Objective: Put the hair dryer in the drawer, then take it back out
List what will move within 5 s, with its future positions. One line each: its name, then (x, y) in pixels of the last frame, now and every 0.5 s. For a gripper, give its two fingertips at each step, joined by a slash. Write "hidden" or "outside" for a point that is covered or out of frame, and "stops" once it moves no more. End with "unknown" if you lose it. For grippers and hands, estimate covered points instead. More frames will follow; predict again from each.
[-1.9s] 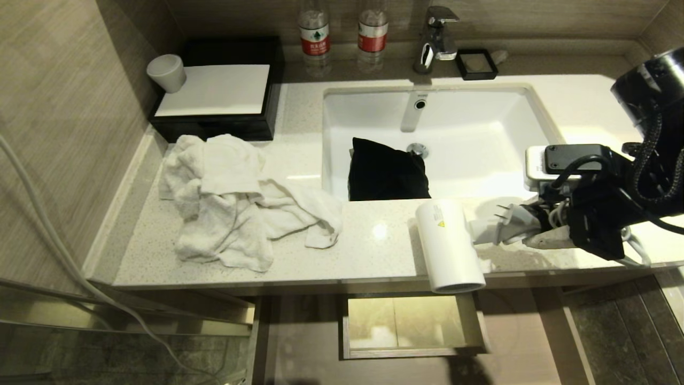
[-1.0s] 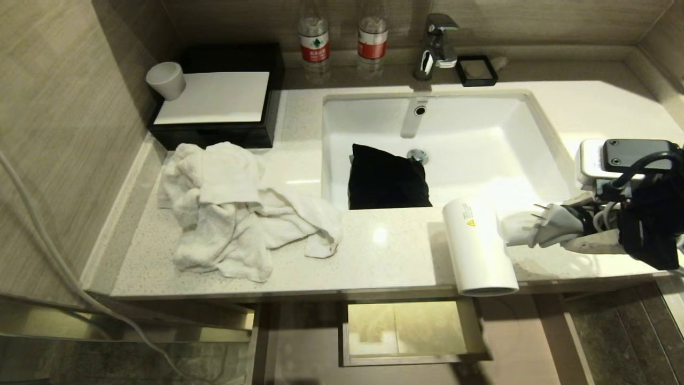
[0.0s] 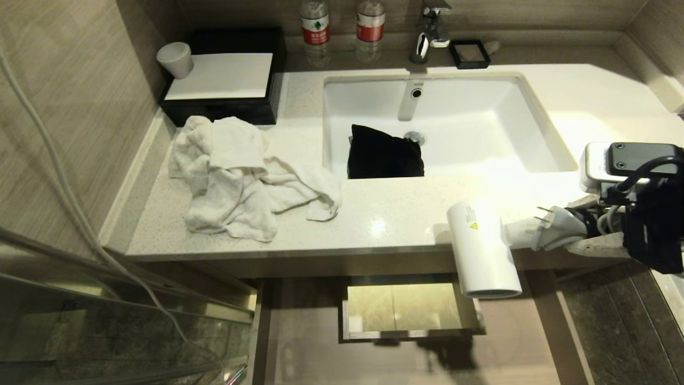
white hair dryer: (506, 243) (520, 252) (531, 264) (541, 274) (548, 281) (547, 279) (552, 282) (556, 278) (557, 281) (558, 285) (561, 290)
light wooden drawer: (415, 334) (415, 318) (411, 294) (410, 276) (440, 281) (452, 291) (455, 293) (426, 273) (369, 267) (356, 267) (355, 265)
robot's right gripper: (538, 264)/(537, 230) (555, 276)/(556, 242) (570, 290)/(571, 255) (581, 302)/(583, 266) (589, 312)/(593, 276) (590, 311)/(595, 276) (594, 313)/(599, 278) (597, 313)/(604, 278) (599, 314)/(605, 280) (600, 317)/(607, 282) (603, 323)/(610, 287)

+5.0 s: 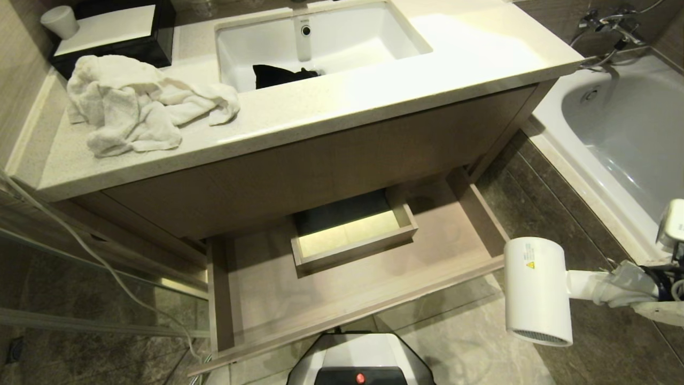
white hair dryer: (561, 290) (564, 294) (564, 293) (566, 298) (565, 295) (551, 269) (533, 242) (515, 214) (507, 201) (488, 198) (481, 198)
robot's right gripper: (603, 323)/(610, 287) (607, 326)/(614, 291) (608, 328)/(616, 293) (609, 332)/(617, 298) (608, 335)/(617, 301) (590, 306)/(606, 279) (558, 282)/(578, 266) (525, 232)/(544, 223) (508, 219)/(526, 213) (484, 212)/(500, 207) (477, 219)/(492, 214)

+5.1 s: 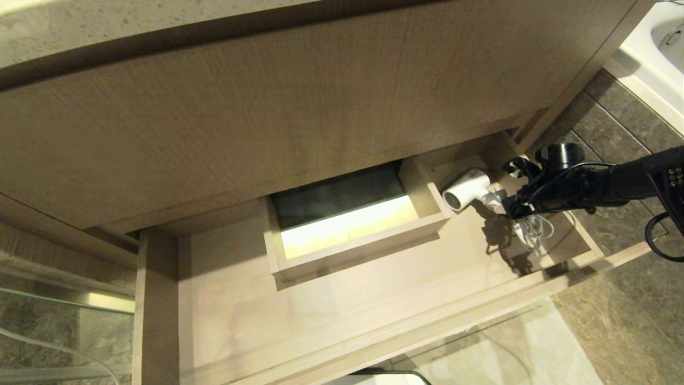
white hair dryer: (481, 198) (484, 205) (484, 205) (484, 205) (484, 205) (482, 202) (466, 175) (448, 140) hidden hidden hidden
light wooden drawer: (355, 276) (355, 276) (355, 276) (355, 276) (355, 276) (353, 271) (344, 243) (331, 208) (326, 192) (326, 191) (321, 193)
robot's right gripper: (476, 220)/(492, 214) (479, 219)/(506, 209) (525, 249)/(545, 240) (599, 324)/(601, 323) (582, 310)/(583, 309) (566, 290)/(567, 289) (539, 244)/(540, 244) (504, 191)/(505, 191) (518, 216)/(520, 216) (575, 253)/(577, 252) (620, 270)/(622, 270)

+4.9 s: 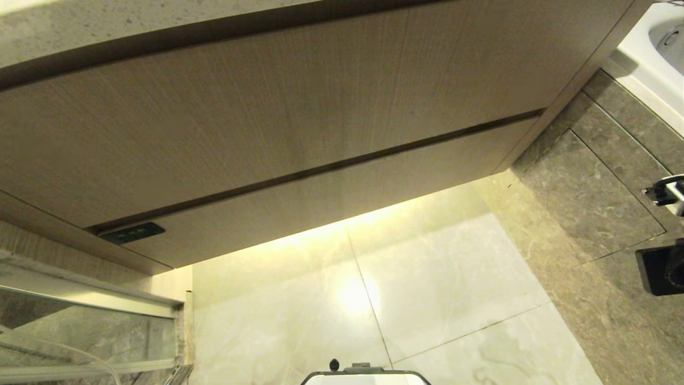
light wooden drawer: (326, 191) (286, 205) (264, 212) (259, 213) (318, 194) (388, 197) stops
robot's right gripper: (619, 271)/(621, 271) (622, 270)/(624, 270) (622, 274)/(624, 274) (622, 271)/(625, 270) (623, 271)/(625, 271) (628, 286)/(630, 286) (641, 340)/(643, 339) outside outside outside outside

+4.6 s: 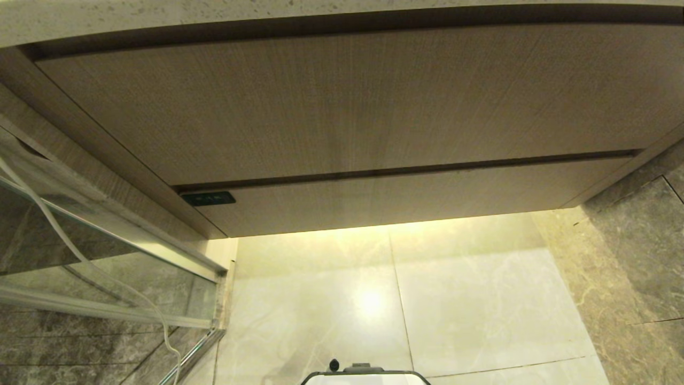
robot's right gripper: outside outside outside outside outside (584, 203)/(585, 202) (527, 252)/(536, 225) (502, 277)/(504, 227) (445, 229)/(452, 174) (451, 235)/(451, 181) (455, 237)/(447, 186)

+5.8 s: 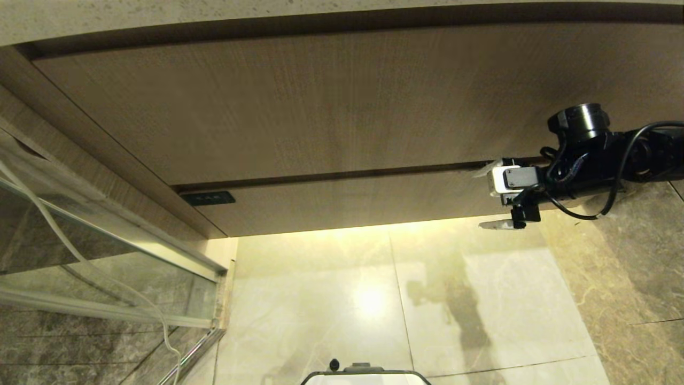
light wooden drawer: (391, 197) (391, 197) (391, 197) (391, 197) (391, 197) (391, 197) (391, 197) (392, 199) (398, 211) (403, 222) (406, 229)
robot's right gripper: (460, 238)/(451, 190) (460, 237)/(453, 189) (449, 234)/(450, 186) (443, 237)/(445, 188) (439, 230)/(443, 182) (435, 230)/(439, 184) (432, 227)/(438, 182) (435, 234)/(440, 191) (456, 255)/(457, 212) (468, 273)/(467, 228) (490, 284)/(487, 235)

